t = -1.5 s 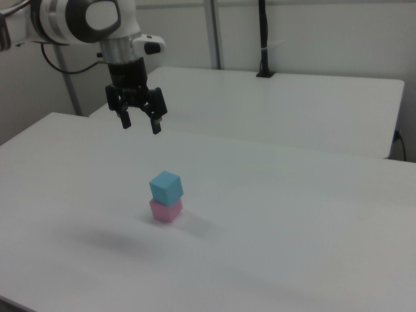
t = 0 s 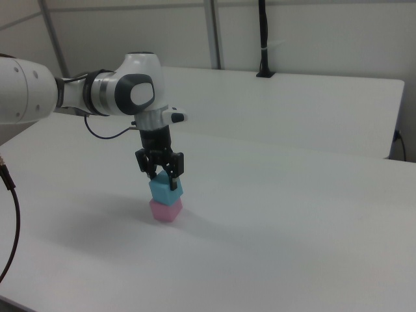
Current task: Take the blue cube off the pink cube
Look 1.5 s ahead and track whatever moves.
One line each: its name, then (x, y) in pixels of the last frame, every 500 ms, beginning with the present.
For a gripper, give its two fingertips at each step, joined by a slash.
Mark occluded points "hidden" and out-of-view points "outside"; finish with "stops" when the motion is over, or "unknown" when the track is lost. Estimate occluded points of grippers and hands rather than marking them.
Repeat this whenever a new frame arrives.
blue cube: (166, 188) (189, 182) (193, 177) (183, 174)
gripper: (174, 189)/(156, 186) (186, 174)/(170, 172) (219, 184)/(203, 182) (189, 171)/(175, 169)

